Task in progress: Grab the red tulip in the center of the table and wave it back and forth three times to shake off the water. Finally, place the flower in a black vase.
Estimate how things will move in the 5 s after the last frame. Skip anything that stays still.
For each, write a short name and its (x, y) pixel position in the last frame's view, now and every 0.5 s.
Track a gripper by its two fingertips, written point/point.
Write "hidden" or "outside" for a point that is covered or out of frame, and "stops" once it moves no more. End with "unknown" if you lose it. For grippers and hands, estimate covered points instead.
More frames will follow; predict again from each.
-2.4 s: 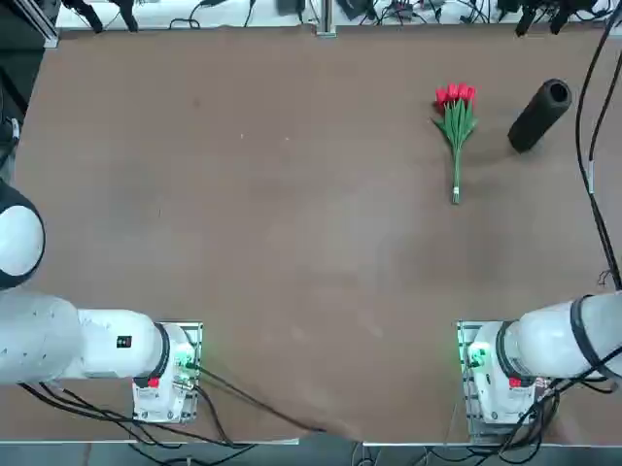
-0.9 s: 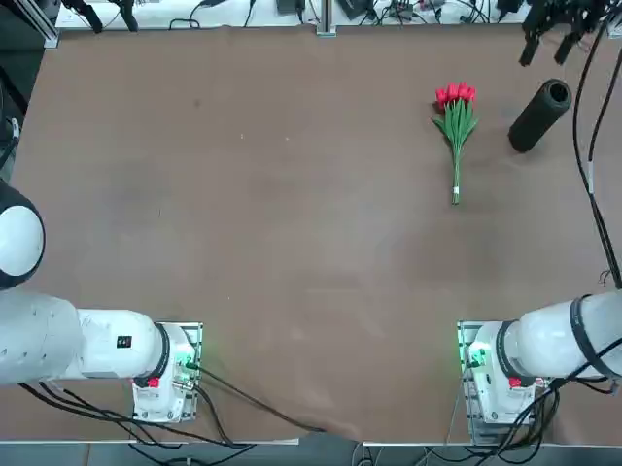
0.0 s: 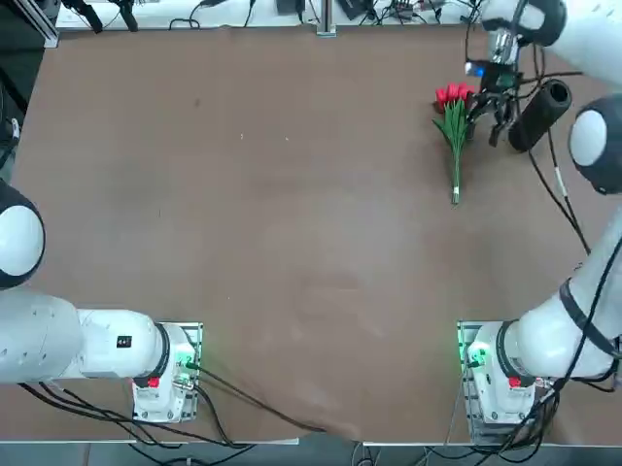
red tulip bouquet: (455, 131) (455, 131) (455, 131) (455, 131) (454, 131) (455, 131) (456, 122) (471, 76) (509, 22) (531, 18) (552, 15)
right gripper: (467, 140)/(493, 145) (453, 152)/(477, 156) (446, 154)/(469, 158) (445, 154)/(467, 158) (449, 156)/(461, 158) (453, 154)/(459, 155) (452, 147)/(459, 148) (465, 102)/(473, 103) (497, 40)/(505, 41) outside outside

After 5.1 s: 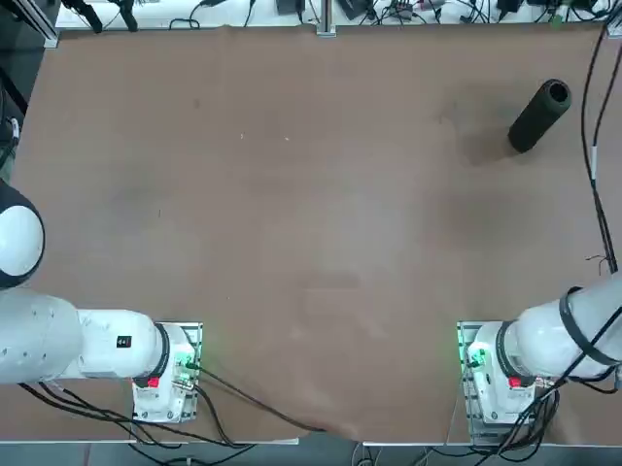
red tulip bouquet: (558, 14) (550, 12) (542, 10) (506, 15) (493, 19) (575, 19) (551, 18) (486, 19) (498, 19) (577, 17) (566, 14)

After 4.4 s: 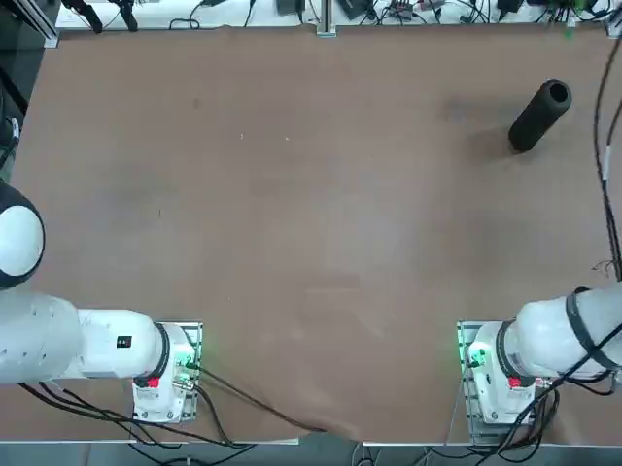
red tulip bouquet: (572, 17) (591, 14) (492, 16) (515, 18) (539, 19) (566, 16) (593, 13) (595, 20) (586, 37) (591, 40) (591, 35)

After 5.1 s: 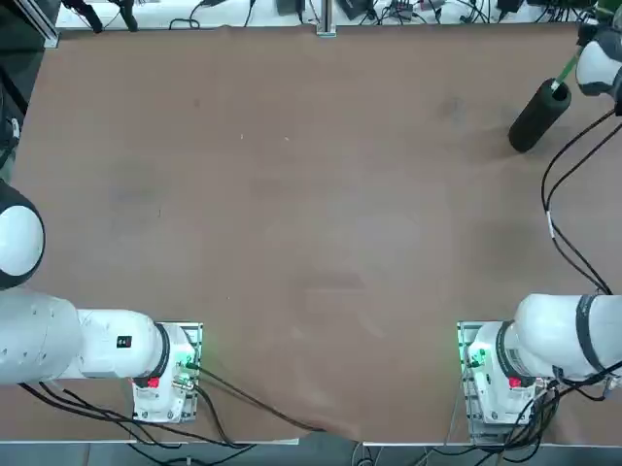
red tulip bouquet: (591, 34) (592, 35) (588, 40) (581, 49) (573, 62) (571, 71) stops
right gripper: (585, 34)/(594, 38) (578, 45)/(587, 49) (574, 48)/(587, 53) (569, 48)/(592, 54) (571, 46)/(603, 55) (578, 51)/(612, 60) (564, 50)/(603, 58) (538, 42)/(575, 45) (511, 35)/(547, 32) (518, 35)/(552, 34) (521, 35)/(555, 35)

